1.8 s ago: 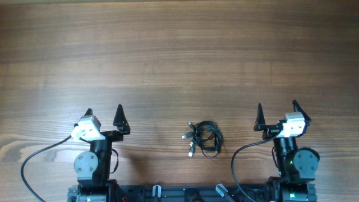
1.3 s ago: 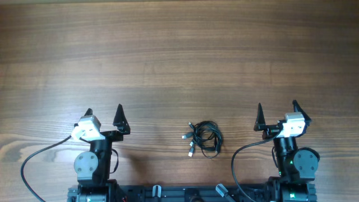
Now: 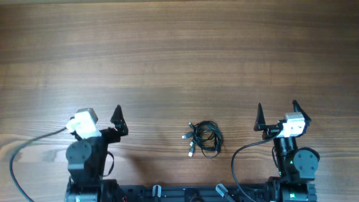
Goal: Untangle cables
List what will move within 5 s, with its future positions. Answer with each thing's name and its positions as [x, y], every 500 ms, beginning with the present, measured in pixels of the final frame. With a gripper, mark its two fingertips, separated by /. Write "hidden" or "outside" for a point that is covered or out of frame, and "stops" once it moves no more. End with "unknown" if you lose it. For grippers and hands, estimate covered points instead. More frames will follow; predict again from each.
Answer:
robot's left gripper: [90, 112]/[118, 106] [93, 100]/[121, 94] [98, 100]/[126, 94] stops

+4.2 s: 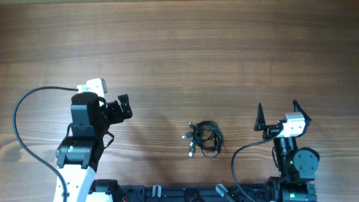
tangled black cable bundle: [205, 138] [205, 138] [205, 138] [205, 138] [205, 138] [205, 138] [205, 138] [205, 138] [207, 116] [209, 95] [211, 73]
robot's left gripper: [98, 102]/[126, 96] [98, 102]/[126, 96] [98, 102]/[126, 96] [98, 102]/[126, 96] [107, 96]/[135, 95] [163, 104]/[187, 116] [178, 114]/[200, 129] [183, 115]/[204, 130] [192, 120]/[198, 125] [196, 78]/[196, 78] [196, 62]/[196, 62]

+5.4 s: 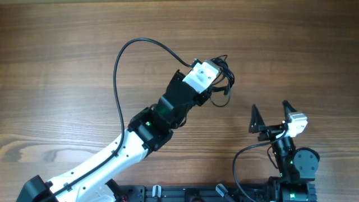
tangled black cable bundle: [220, 77] [230, 86] [237, 91] [239, 99] [250, 103] [236, 95] [230, 94] [227, 91] [229, 91] [239, 96] [242, 95]
robot's left gripper: [207, 65]/[207, 65] [216, 72]/[217, 72] [223, 80]/[223, 80] [224, 83]/[224, 83] [242, 96]/[242, 96] [228, 83]/[228, 83] [216, 84]/[216, 84] [216, 84]/[216, 84] [213, 76]/[213, 76] [229, 86]/[230, 86] [229, 86]/[230, 86]
robot's right gripper: [254, 105]/[283, 101] [247, 115]/[278, 102] [249, 106]/[265, 96] [245, 105]/[256, 95] [255, 97]/[263, 92] [245, 104]/[246, 103] [243, 95]/[244, 94] [259, 86]/[262, 86] [241, 101]/[254, 89] [243, 102]/[250, 92] [248, 96]/[256, 87]

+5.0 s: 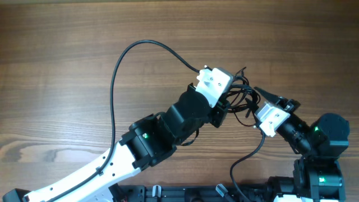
tangled black cable bundle: [242, 95] [235, 91] [228, 87] [216, 82] [223, 84] [237, 102] [247, 98] [256, 86] [254, 83] [249, 82] [240, 80]
robot's left gripper: [229, 85]/[229, 86] [228, 84]/[228, 84] [206, 77]/[206, 77] [199, 73]/[199, 73] [211, 72]/[211, 72] [230, 86]/[230, 86] [228, 67]/[246, 101] [222, 65]/[248, 78] [233, 70]/[247, 79] [243, 74]/[243, 74] [229, 68]/[229, 68]
robot's right gripper: [247, 97]/[255, 88] [252, 92]/[253, 91] [254, 83]/[254, 83] [256, 82]/[282, 76] [245, 90]/[271, 78] [236, 101]/[260, 83] [247, 93]/[248, 92] [258, 79]/[258, 79] [255, 82]/[255, 81] [253, 83]/[253, 83] [242, 90]/[250, 86]

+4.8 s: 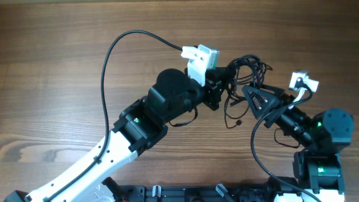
tangled black cable bundle: [246, 82] [229, 77] [228, 76] [226, 78] [230, 81] [232, 87] [234, 93] [236, 89] [232, 103] [232, 111] [237, 118]
robot's left gripper: [234, 70]/[234, 71] [219, 66]/[219, 66] [226, 71]/[226, 71] [217, 68]/[218, 68] [225, 72]/[225, 72] [223, 74]/[223, 74] [229, 87]/[229, 87] [209, 50]/[231, 83] [183, 49]/[212, 66] [186, 72]/[199, 105] [219, 84]/[222, 116]
robot's right gripper: [244, 87]/[250, 84] [241, 91]/[249, 84] [252, 78]/[263, 72] [258, 73]/[276, 66] [246, 88]/[248, 85] [232, 106]/[255, 72] [242, 91]/[243, 90] [248, 82]/[249, 82] [246, 88]/[246, 88] [247, 95]/[247, 95] [246, 102]/[246, 102]

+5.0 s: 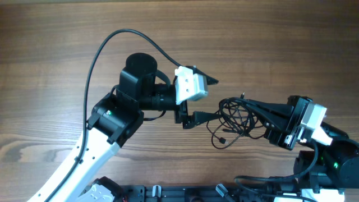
tangled black cable bundle: [237, 118] [237, 120] [237, 118] [216, 87] [225, 82] [232, 81] [237, 79] [238, 77] [232, 78] [218, 66] [212, 59]
robot's left gripper: [218, 82]/[221, 115] [222, 93]/[224, 120] [224, 105]/[224, 105] [215, 78]/[215, 78] [223, 71]/[223, 71] [240, 80]/[240, 81] [207, 55]/[224, 68] [211, 65]/[231, 85] [218, 68]/[218, 68] [168, 40]/[168, 40] [149, 34]/[149, 34]
robot's right gripper: [246, 102]/[247, 101] [248, 105]/[248, 105] [248, 107]/[248, 107] [236, 105]/[252, 75] [238, 85]/[246, 75] [235, 84]/[237, 77] [237, 77]/[237, 77] [238, 76]/[238, 76] [236, 84]/[236, 83] [245, 79]/[245, 79] [246, 78]/[246, 78]

